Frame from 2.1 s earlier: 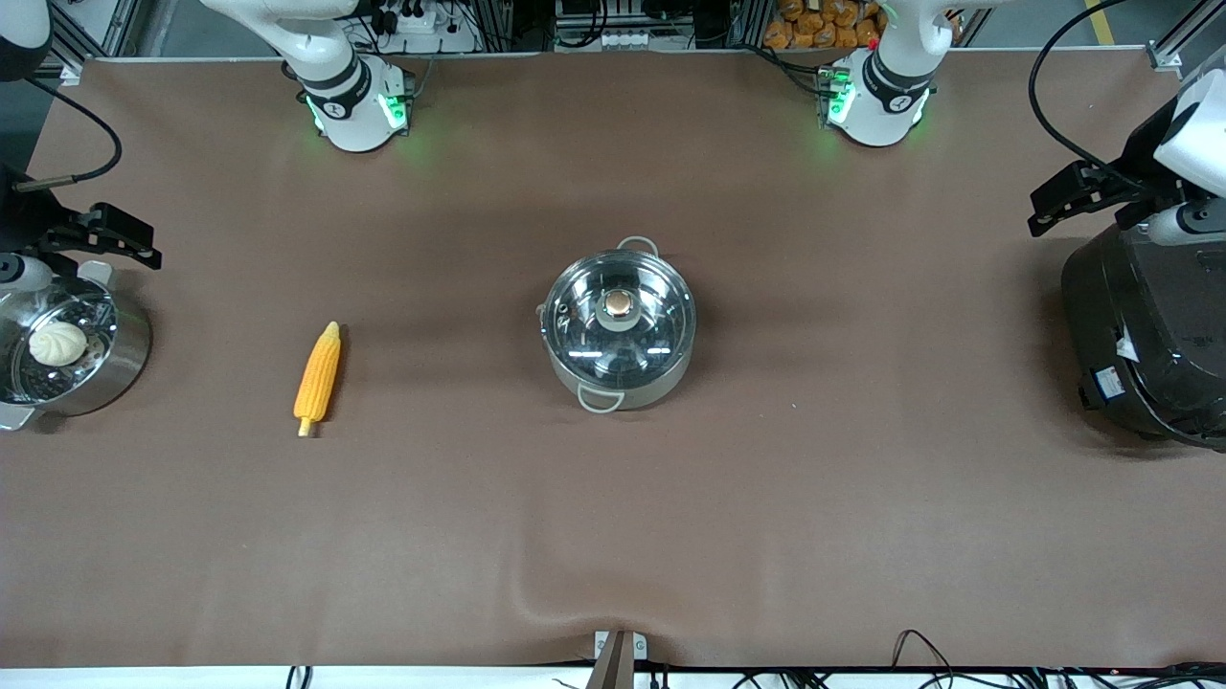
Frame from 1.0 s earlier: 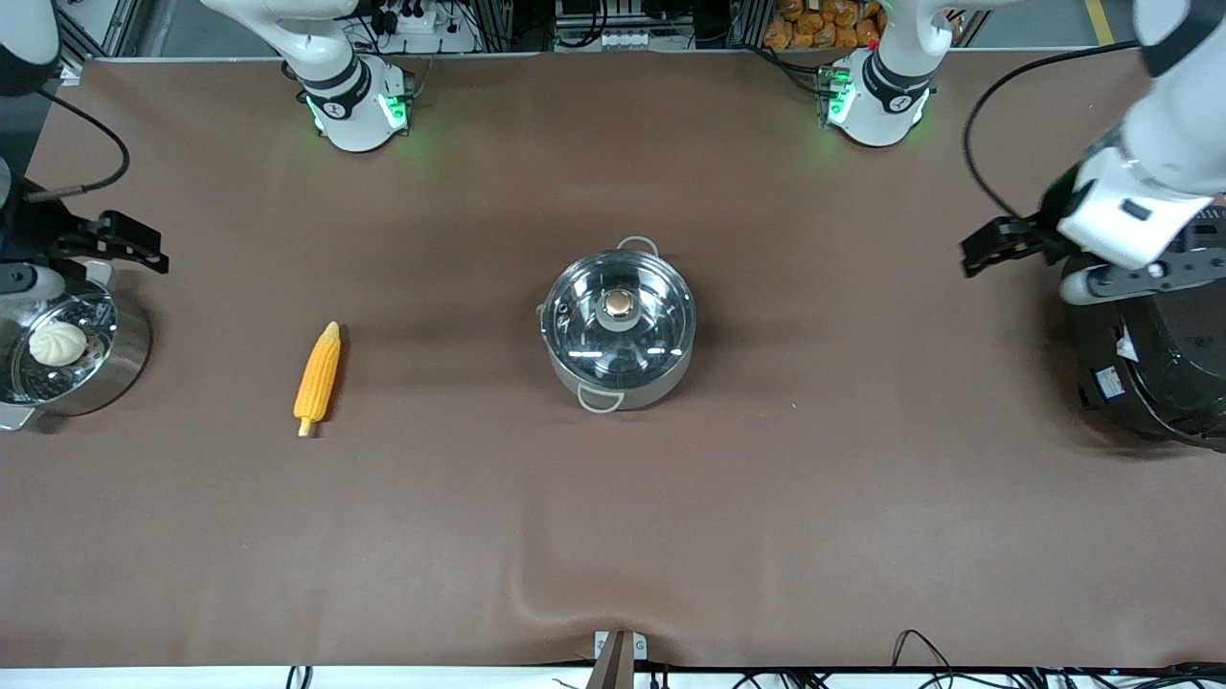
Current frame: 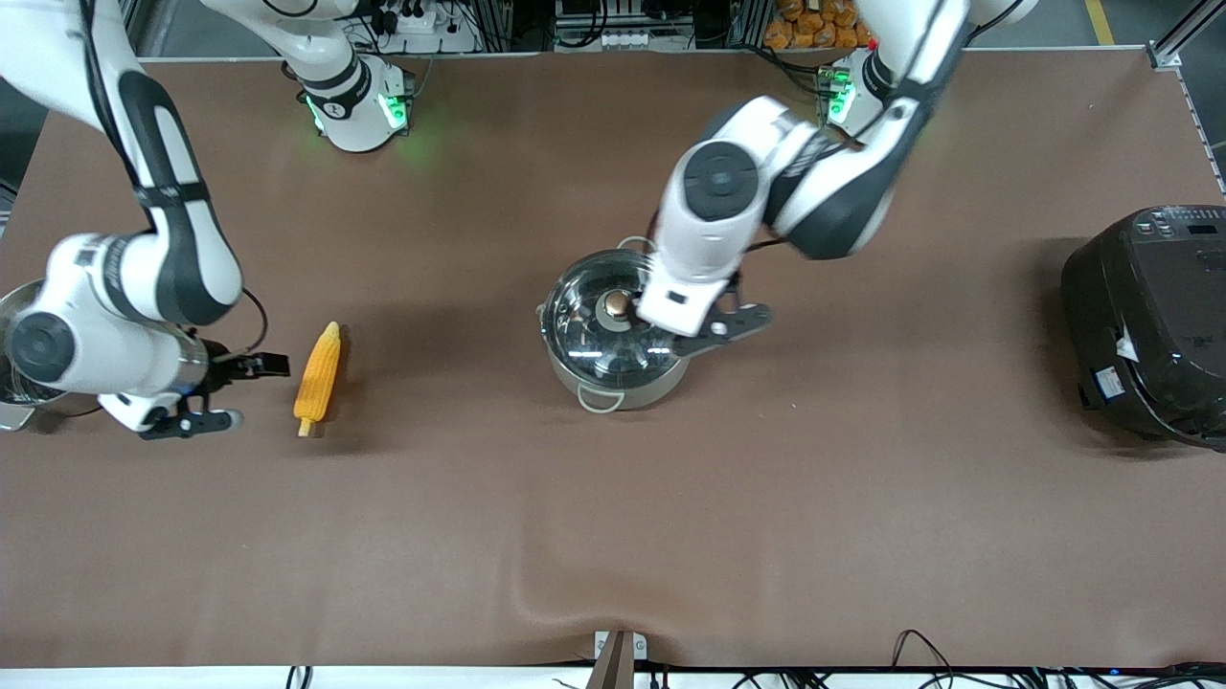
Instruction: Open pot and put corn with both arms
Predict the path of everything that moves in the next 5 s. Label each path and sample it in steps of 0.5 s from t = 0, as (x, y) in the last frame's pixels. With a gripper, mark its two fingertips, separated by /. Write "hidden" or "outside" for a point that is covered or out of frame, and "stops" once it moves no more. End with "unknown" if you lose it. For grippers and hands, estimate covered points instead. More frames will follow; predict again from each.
yellow corn cob: (318, 377) (318, 377) (318, 377) (318, 377) (313, 377) (304, 376) (295, 375) (299, 372) (311, 367) (366, 356) (483, 338)
glass pot lid with knob: (619, 316) (619, 316) (619, 316) (619, 316) (652, 322) (709, 333) (766, 344) (812, 360) (852, 378) (875, 389) (873, 389)
robot's left gripper: (648, 322)/(705, 301) (600, 324)/(652, 301) (592, 317)/(642, 295) (598, 315)/(635, 299) (602, 313)/(629, 302) (625, 303)/(655, 290) (742, 332)/(774, 317) (853, 365)/(886, 356) (885, 393)/(913, 387) (869, 384)/(895, 379) (867, 383)/(892, 377)
robot's right gripper: (229, 377)/(283, 370) (265, 390)/(314, 389) (287, 384)/(334, 385) (299, 385)/(327, 386) (303, 387)/(322, 388) (292, 388)/(311, 389) (284, 386)/(304, 386) (278, 384)/(299, 383) (281, 382)/(302, 382) (352, 364)/(375, 363) (475, 327)/(498, 323)

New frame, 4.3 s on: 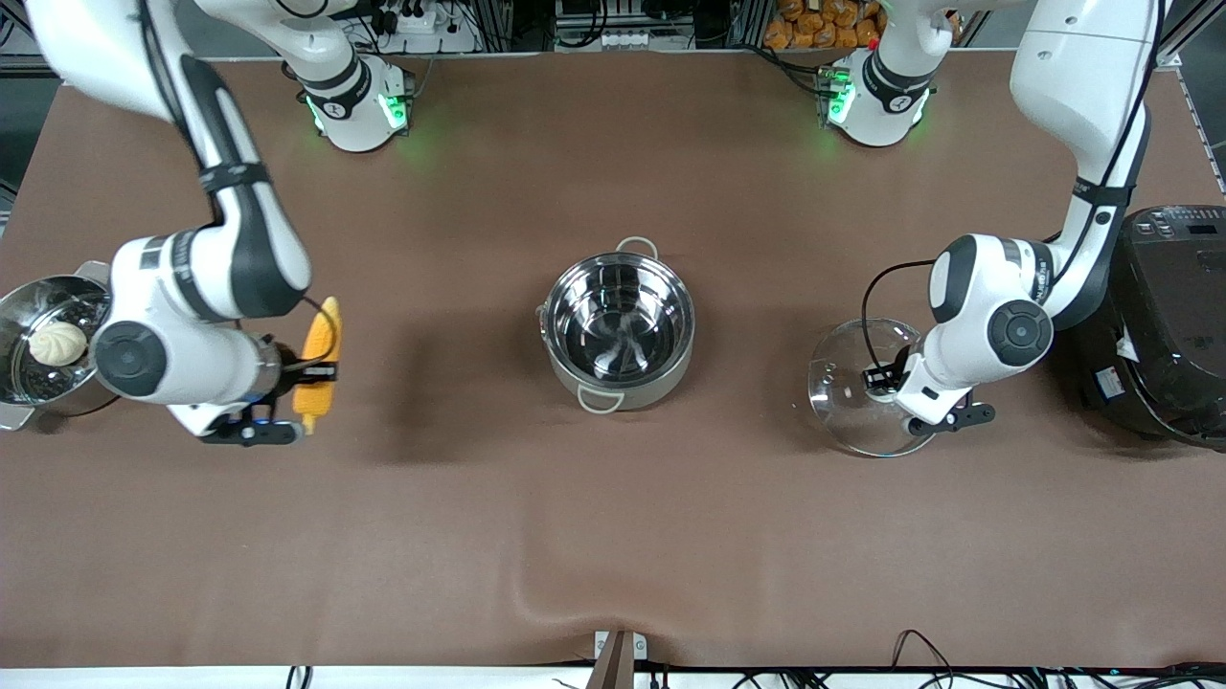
yellow corn cob: (318, 364) (435, 345) (552, 327) (610, 321) stops
robot's left gripper: (870, 384)/(897, 379) (868, 383)/(894, 378) (866, 383)/(892, 377) (859, 388)/(905, 378) (876, 400)/(929, 389) (927, 365)/(988, 350) (960, 323)/(1029, 306) (988, 278)/(1063, 260) (969, 248)/(1048, 233) (981, 241)/(1060, 226) (1007, 238)/(1089, 227)
robot's right gripper: (308, 373)/(330, 373) (424, 346)/(447, 342) (550, 307)/(573, 302) (593, 324)/(615, 319) (607, 314)/(627, 310) (604, 324)/(625, 319) (598, 332)/(627, 326) (540, 352)/(598, 346) (382, 388)/(445, 383) (249, 400)/(316, 397) (156, 344)/(226, 339)

